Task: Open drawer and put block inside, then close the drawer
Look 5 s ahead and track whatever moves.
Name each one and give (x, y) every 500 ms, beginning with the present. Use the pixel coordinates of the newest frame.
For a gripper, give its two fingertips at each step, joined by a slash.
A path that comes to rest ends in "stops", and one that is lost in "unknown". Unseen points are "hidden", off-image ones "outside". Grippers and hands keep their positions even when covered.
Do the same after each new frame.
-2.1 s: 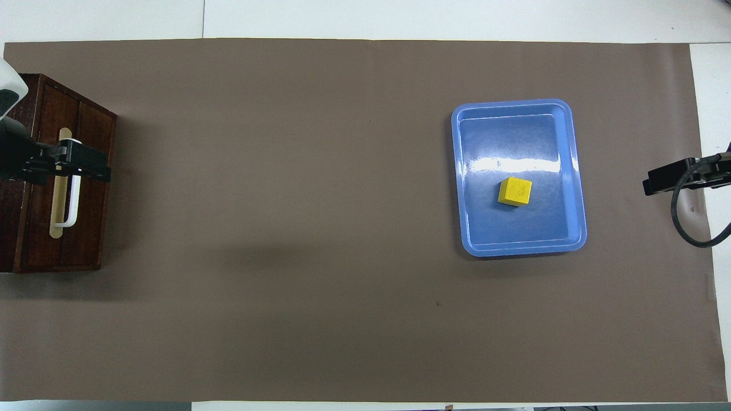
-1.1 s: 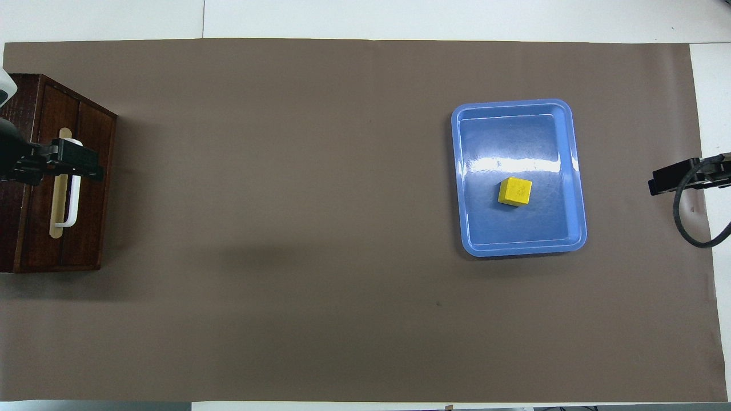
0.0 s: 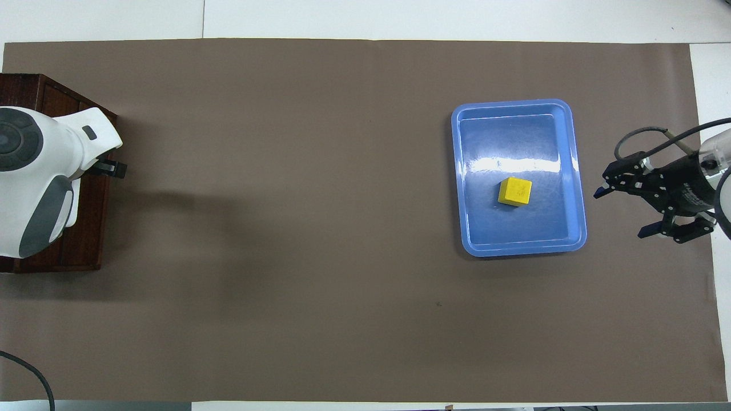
yellow block: (515, 192) (515, 192) (515, 192) (515, 192) (515, 192) (515, 192) (515, 192) (515, 192) (512, 195) (510, 185) (485, 160)
wooden drawer with white handle: (16, 176) (30, 176) (62, 177) (82, 178) stops
robot's left gripper: (108, 167)/(54, 155) (135, 174)/(85, 165) (180, 172)/(132, 163) (196, 175)/(149, 167) (189, 162)/(137, 161) (215, 161)/(166, 186) (243, 162)/(215, 208) (255, 156)/(244, 208) (252, 155)/(244, 206) (247, 155)/(247, 207) (245, 156)/(250, 207)
robot's right gripper: (638, 231)/(597, 194) (585, 220)/(565, 177) (558, 224)/(545, 182) (549, 212)/(539, 172) (537, 206)/(531, 165) (527, 213)/(521, 173) (523, 216)/(517, 177) (524, 216)/(518, 177) (519, 208)/(515, 185) (522, 197)/(518, 173) (501, 172)/(495, 144)

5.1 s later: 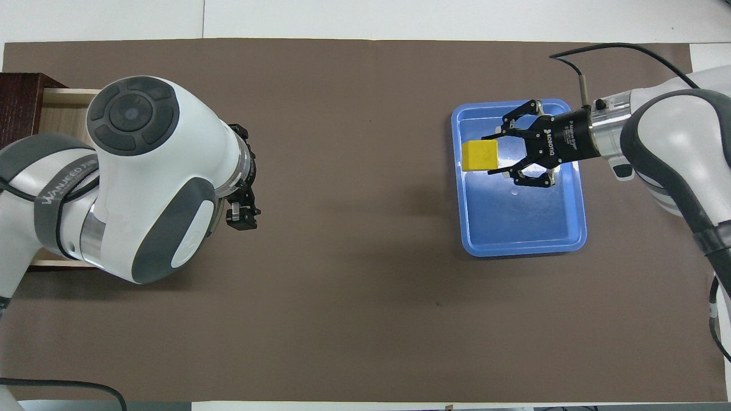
yellow block: (480, 155) (404, 162) (369, 180) (347, 191) (347, 191) (347, 191) (346, 190) (300, 181) (188, 177) (82, 179) (80, 202)
robot's left gripper: (249, 157)/(254, 209) (260, 162)/(266, 213) (291, 166)/(299, 217) (320, 165)/(328, 214) (335, 167)/(343, 217) (337, 177)/(342, 207) (337, 178)/(341, 207) (293, 168)/(297, 198) (125, 147)/(123, 181) (50, 157)/(47, 187) (74, 188)/(70, 217)
robot's right gripper: (487, 170)/(481, 141) (401, 180)/(396, 151) (370, 202)/(364, 173) (358, 206)/(353, 178) (358, 206)/(353, 177) (358, 207)/(353, 178) (361, 210)/(355, 170) (370, 209)/(363, 160) (417, 190)/(410, 140) (497, 187)/(477, 138) (590, 193)/(547, 159)

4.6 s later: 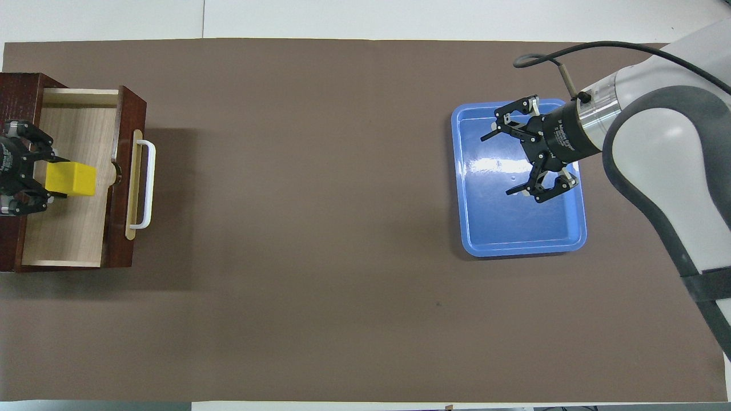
yellow block: (71, 179) (81, 205) (84, 212) (85, 212) (64, 212) (47, 211) hidden hidden hidden hidden hidden
wooden drawer with white handle: (82, 178) (82, 178) (82, 178) (82, 178) (63, 177) (41, 177) (16, 176) stops
robot's left gripper: (57, 161)/(55, 191) (73, 190)/(70, 218) (66, 172)/(60, 221) (145, 155)/(137, 204) (119, 153)/(115, 200) (72, 151)/(68, 199) (47, 154)/(41, 202) (93, 155)/(71, 204) (96, 179)/(41, 211) (117, 173)/(56, 188) (109, 187)/(45, 192)
robot's right gripper: (505, 188)/(483, 139) (600, 193)/(555, 161) (697, 188)/(633, 187) outside/(672, 186) (730, 190)/(666, 195) (720, 196)/(658, 199) (717, 195)/(656, 197) (712, 185)/(652, 187) stops

